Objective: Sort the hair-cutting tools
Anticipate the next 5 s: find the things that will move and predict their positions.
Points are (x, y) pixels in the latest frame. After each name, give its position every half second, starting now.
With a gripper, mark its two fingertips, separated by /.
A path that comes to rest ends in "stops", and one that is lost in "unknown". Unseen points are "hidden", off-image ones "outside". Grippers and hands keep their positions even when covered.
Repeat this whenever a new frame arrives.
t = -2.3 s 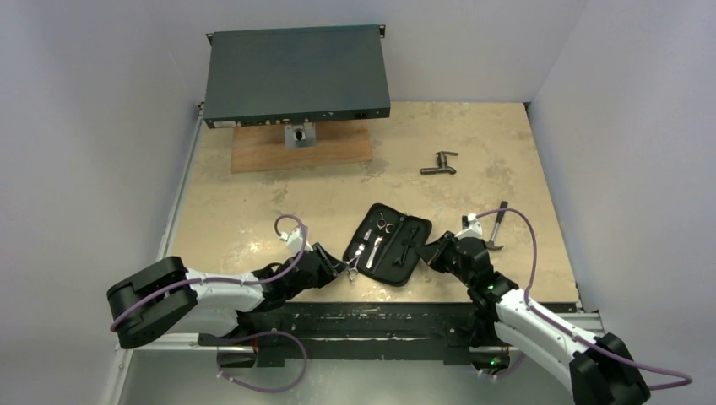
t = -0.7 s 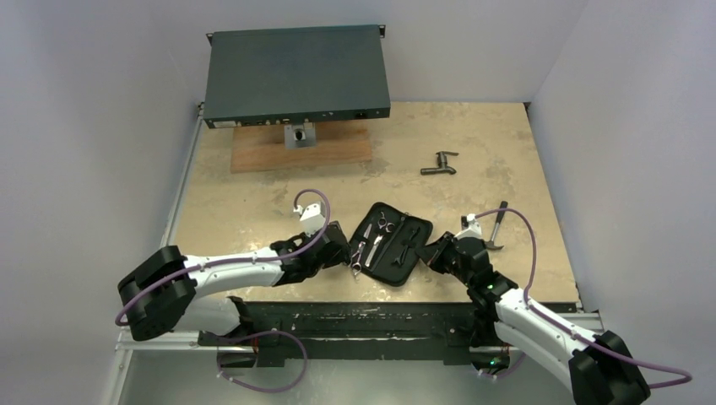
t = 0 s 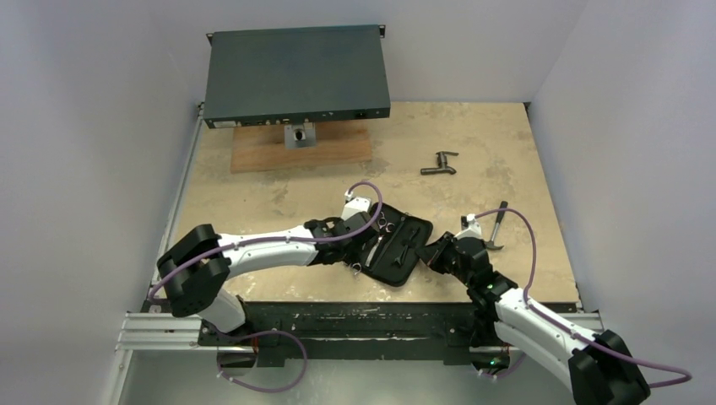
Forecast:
robot's left gripper: (349, 249)/(356, 251) (349, 256)/(358, 260) (349, 257)/(358, 262) (348, 260)/(355, 264) (352, 262)/(353, 262) (357, 253)/(358, 254) (350, 247)/(353, 248) (343, 254)/(354, 260) stops

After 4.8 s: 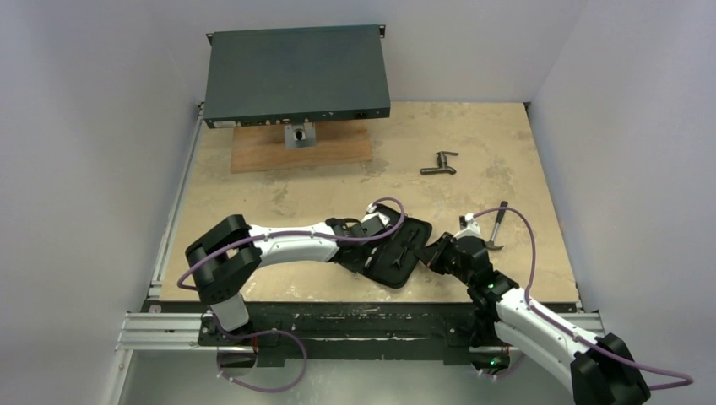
black zip tool case: (388, 245) (389, 243) (390, 240) (390, 239) (392, 236) (394, 233) (394, 231) (394, 229) (395, 226) (396, 225) (392, 231)
silver hair scissors: (359, 248) (361, 243) (365, 236) (367, 233) (368, 230) (369, 226) (368, 225) (368, 224) (367, 224) (366, 226) (363, 234)
silver thinning shears: (378, 239) (379, 236) (382, 232) (384, 230) (386, 228) (387, 225) (386, 225) (386, 224) (385, 224) (384, 225) (381, 231)
black hair clip: (406, 248) (406, 248) (406, 248) (406, 247) (407, 245) (407, 243) (408, 242) (409, 240) (410, 235) (411, 231) (407, 237)
robot's left gripper: (352, 263)/(353, 264) (351, 255)/(353, 256) (355, 248)/(357, 250) (356, 246)/(357, 247) (357, 244)/(359, 245) (360, 231)/(361, 232) stops
robot's right gripper: (416, 252)/(417, 253) (416, 252)/(417, 253) (415, 253)/(417, 254) (415, 254)/(417, 254) (415, 254)/(417, 254) (415, 254)/(416, 254) (413, 254)/(418, 256) (411, 242)/(424, 246) (417, 207)/(431, 213) (410, 190)/(424, 196) (408, 192)/(413, 194)

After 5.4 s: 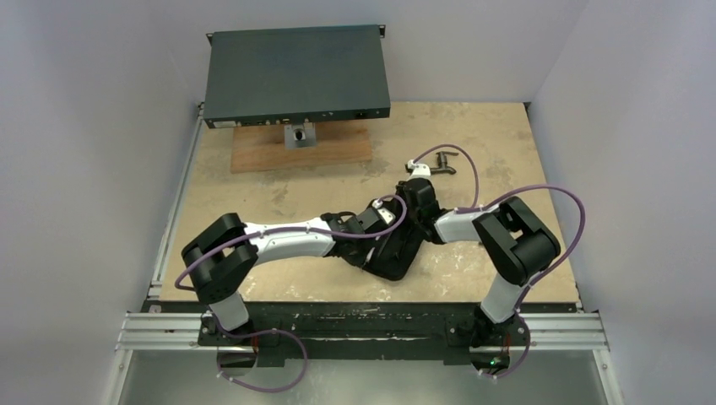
black zip tool case: (389, 236) (384, 242) (378, 245) (379, 247) (379, 248) (379, 250) (377, 252) (376, 253) (372, 251) (366, 243) (365, 243)
silver hair scissors: (361, 241) (355, 247) (349, 252) (348, 253) (347, 253) (346, 254) (345, 255) (345, 256) (345, 261) (351, 272) (355, 273)
silver thinning shears: (378, 237) (373, 243) (368, 245) (368, 246) (367, 248) (367, 249) (367, 249) (367, 250) (362, 250) (355, 248) (355, 248)
black hair clip: (404, 242) (399, 249) (394, 253) (393, 255) (393, 257) (392, 259) (391, 261) (390, 260) (387, 251) (379, 232) (376, 229)
robot's left gripper: (356, 258)/(357, 259) (348, 269)/(348, 270) (341, 260)/(342, 260) (338, 254)/(341, 257) (329, 264)/(341, 271) (324, 240)/(341, 246) (345, 223)/(359, 228) (350, 228)/(352, 229) (339, 237)/(340, 237) (328, 251)/(329, 250) (312, 257)/(326, 247)
robot's right gripper: (391, 203)/(393, 203) (386, 208)/(387, 208) (379, 211)/(381, 211) (379, 211)/(381, 211) (377, 211)/(381, 210) (382, 210)/(398, 211) (404, 232)/(418, 233) (403, 242)/(416, 243) (403, 244)/(415, 244) (400, 247)/(413, 248) (402, 251)/(416, 252)

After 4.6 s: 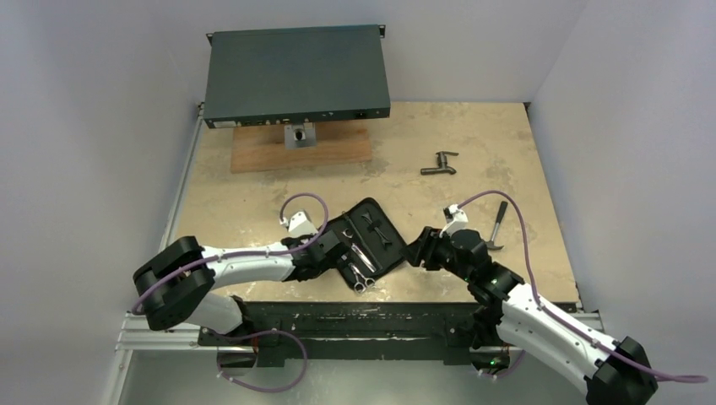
robot's left gripper: (329, 255)/(330, 254) (306, 253)/(322, 245) (318, 224)/(335, 226) (320, 216)/(331, 219) (325, 222)/(330, 224) (326, 227)/(327, 227) (320, 236)/(321, 236) stops
robot's right gripper: (400, 250)/(413, 250) (402, 252)/(416, 252) (401, 253)/(414, 253) (400, 255)/(413, 254) (399, 252)/(411, 250) (395, 250)/(407, 247) (372, 252)/(384, 244) (365, 285)/(372, 276) (370, 287)/(379, 278) (373, 276)/(382, 269) (376, 282)/(385, 274)

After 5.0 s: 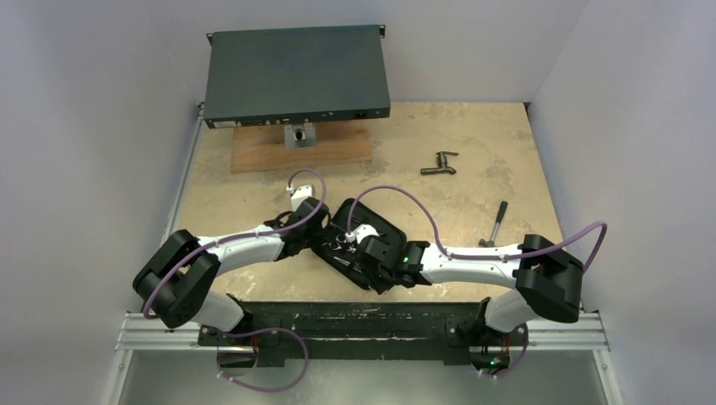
silver hair scissors: (358, 270) (357, 269) (356, 269) (354, 267) (353, 269) (352, 270) (351, 270) (351, 270) (344, 266) (344, 267) (351, 269)
robot's right gripper: (376, 282)/(385, 274) (374, 281)/(383, 272) (375, 282)/(381, 277) (374, 279)/(377, 277) (368, 283)/(370, 281) (367, 282)/(369, 280) (366, 281)/(368, 279) (364, 280)/(367, 278) (349, 271)/(351, 269) (349, 271)/(352, 269) (342, 262)/(356, 253)

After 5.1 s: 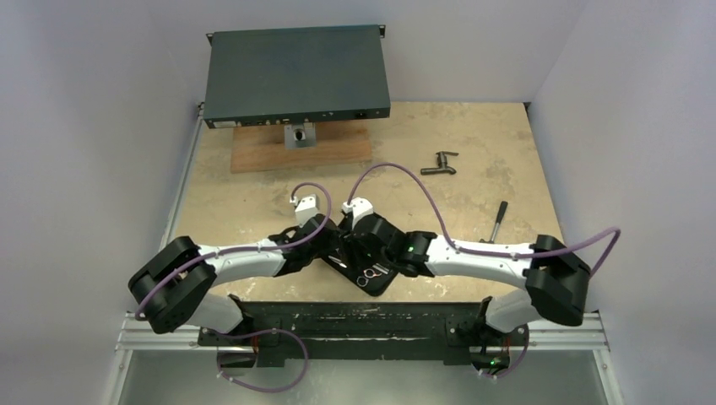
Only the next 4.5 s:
black zip tool case: (364, 249) (364, 249) (364, 249) (364, 249) (368, 248) (379, 243) (373, 249) (363, 253) (355, 253) (346, 252)
silver hair scissors: (352, 270) (354, 272) (354, 272) (354, 272) (357, 270) (365, 261) (362, 262) (354, 262) (346, 260) (335, 259)
silver thinning shears: (359, 256) (361, 257) (361, 257) (361, 257) (366, 256) (374, 250) (371, 251) (365, 255) (358, 255) (346, 253)
black hair clip: (371, 233) (369, 232) (369, 232) (369, 232) (378, 232) (388, 228) (381, 236) (376, 242) (366, 243) (352, 245)
robot's left gripper: (328, 244)/(329, 244) (304, 249)/(328, 247) (312, 274)/(331, 273) (325, 276)/(342, 276) (336, 268)/(353, 269) (345, 255)/(361, 255) (345, 249)/(360, 247) (338, 240)/(355, 238) (317, 241)/(335, 237) (309, 251)/(328, 245)
robot's right gripper: (343, 258)/(360, 248) (387, 227)/(407, 223) (394, 213)/(413, 214) (388, 227)/(406, 226) (391, 239)/(408, 239) (395, 242)/(409, 241) (385, 258)/(399, 255) (368, 268)/(383, 259) (350, 267)/(366, 256) (335, 273)/(350, 259)

